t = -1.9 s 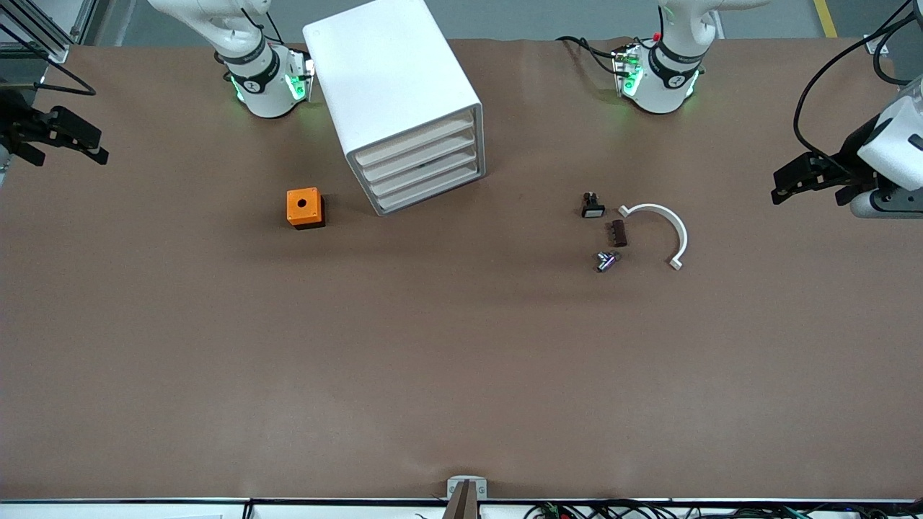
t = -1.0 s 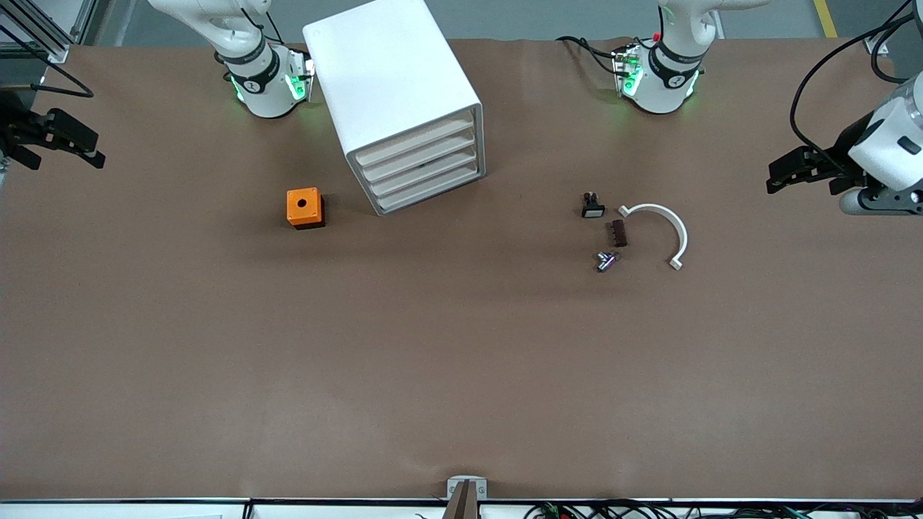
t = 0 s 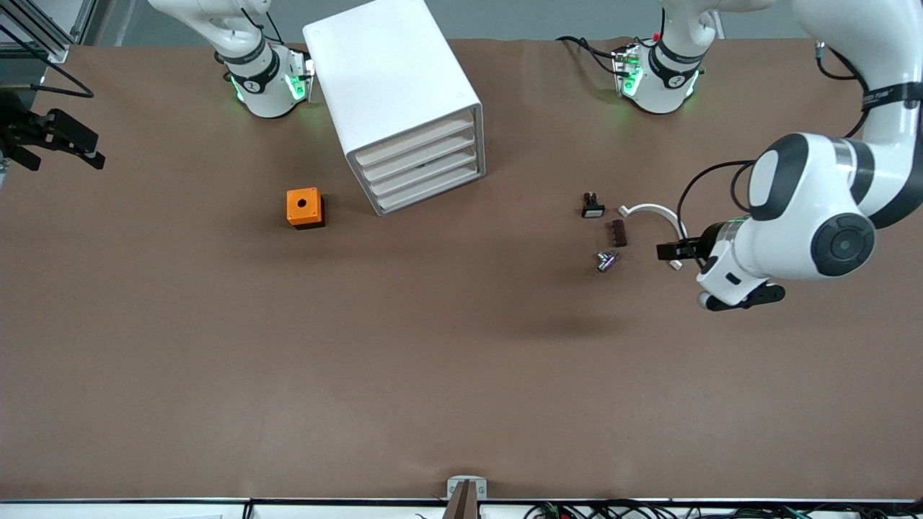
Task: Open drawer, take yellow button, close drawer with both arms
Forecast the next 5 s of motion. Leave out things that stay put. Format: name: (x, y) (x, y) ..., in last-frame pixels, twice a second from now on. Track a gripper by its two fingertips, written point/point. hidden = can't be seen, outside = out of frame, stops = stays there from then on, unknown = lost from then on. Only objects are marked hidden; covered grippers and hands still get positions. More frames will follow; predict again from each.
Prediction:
robot's left gripper: (662, 249)/(707, 242) (614, 255)/(655, 240) (546, 254)/(577, 223) (526, 225)/(543, 186) (506, 193)/(512, 157) (475, 172)/(478, 140) (459, 148)/(460, 132) (454, 138)/(454, 122) (449, 124)/(449, 109) (449, 116)/(449, 113) (449, 117)/(449, 114)

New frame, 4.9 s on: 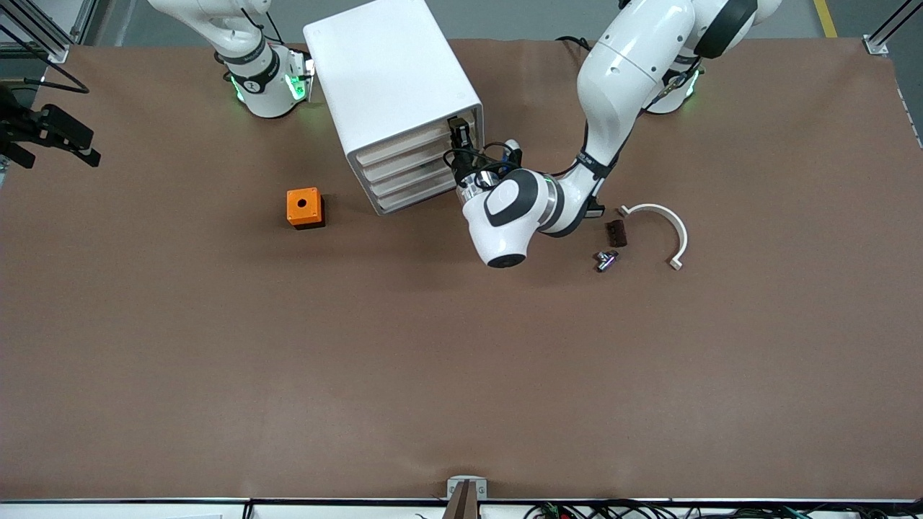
white top drawer: (395, 87) (401, 101) (416, 131) (427, 153) (429, 158) stops
yellow push button with dark body: hidden hidden (433, 148) (440, 163) (442, 168) stops
robot's left gripper: (449, 116)/(449, 114) (454, 126)/(454, 123) (470, 154)/(469, 152) (481, 175)/(481, 173) (484, 187)/(483, 175) (483, 205)/(488, 173) (498, 230)/(515, 193) (526, 257)/(552, 223) (541, 292)/(572, 264) (545, 308)/(579, 285) (551, 323)/(588, 303)
robot's right gripper: (35, 163)/(96, 161) (46, 178)/(105, 176) (52, 195)/(109, 194) (64, 213)/(119, 214) (69, 213)/(122, 216) (106, 205)/(155, 214) (178, 182)/(224, 199) (276, 154)/(320, 177) (353, 148)/(395, 170) (403, 151)/(442, 173) (426, 158)/(463, 180)

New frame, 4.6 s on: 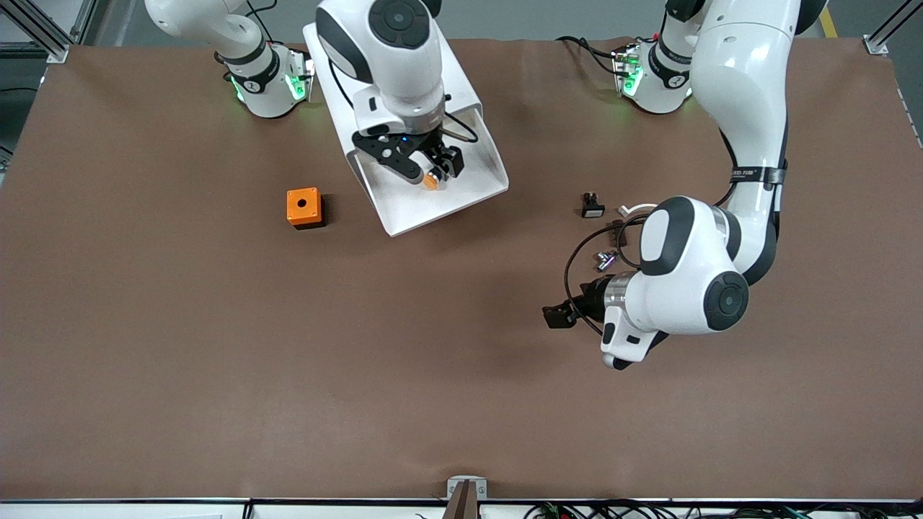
yellow push button with dark body: (441, 170) (441, 170) (441, 170) (441, 171) (441, 174) (441, 177) (394, 197) (306, 231) (220, 265) (161, 291) (142, 307)
robot's left gripper: (546, 311)/(580, 289) (550, 324)/(587, 304) (543, 325)/(582, 307) (533, 316)/(575, 301) (534, 308)/(577, 294) (530, 306)/(570, 286) (522, 298)/(563, 280) (500, 274)/(543, 259) (472, 251)/(516, 239) (454, 239)/(497, 230) (439, 232)/(482, 224)
robot's right gripper: (406, 151)/(445, 174) (426, 159)/(464, 180) (427, 159)/(464, 180) (430, 156)/(466, 175) (436, 159)/(460, 172) (440, 163)/(456, 172) (422, 175)/(439, 184) (312, 215)/(332, 223) (219, 249)/(240, 254) (142, 281)/(163, 283) (137, 300)/(156, 300)

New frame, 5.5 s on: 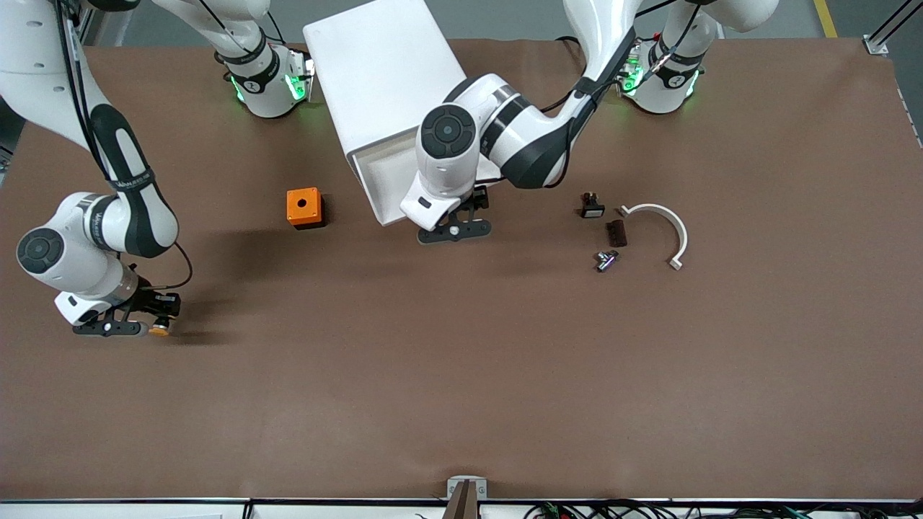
white top drawer: (421, 150) (412, 129) (404, 109) (400, 100) (397, 92) stops
robot's left gripper: (425, 216)/(468, 211) (412, 198)/(453, 191) (399, 179)/(438, 167) (397, 174)/(433, 157) (395, 166)/(431, 147) (395, 164)/(430, 145) (396, 170)/(432, 151) (426, 211)/(465, 195) (496, 230)/(541, 227) (597, 221)/(641, 227) (678, 197)/(725, 205)
robot's right gripper: (156, 311)/(173, 311) (160, 316)/(177, 316) (146, 318)/(183, 318) (139, 309)/(178, 309) (107, 261)/(150, 263) (73, 220)/(123, 220) (74, 218)/(126, 216) (75, 217)/(126, 220) (55, 202)/(110, 208) (43, 189)/(100, 195) (18, 176)/(78, 175)

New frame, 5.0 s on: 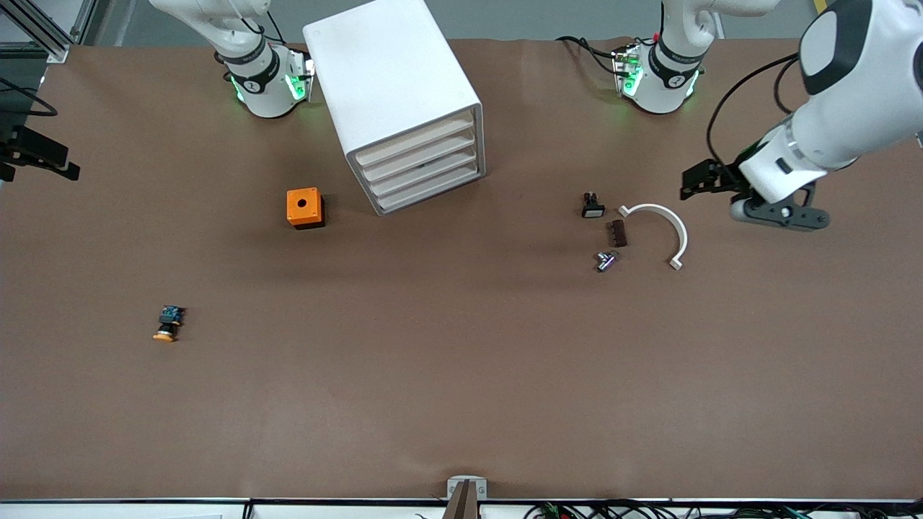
robot's left gripper: (681, 196)/(728, 204) (736, 183)/(788, 195) (777, 182)/(835, 196) (817, 182)/(882, 196) (809, 196)/(873, 211) (808, 196)/(872, 210) (808, 194)/(875, 208) (788, 194)/(851, 196) (788, 195)/(851, 197) (782, 186)/(843, 187) (779, 181)/(839, 181)
robot's right gripper: (17, 176)/(77, 175) (18, 174)/(78, 172) (13, 150)/(74, 151) (13, 149)/(74, 149) (11, 138)/(73, 141) (18, 126)/(78, 131) stops

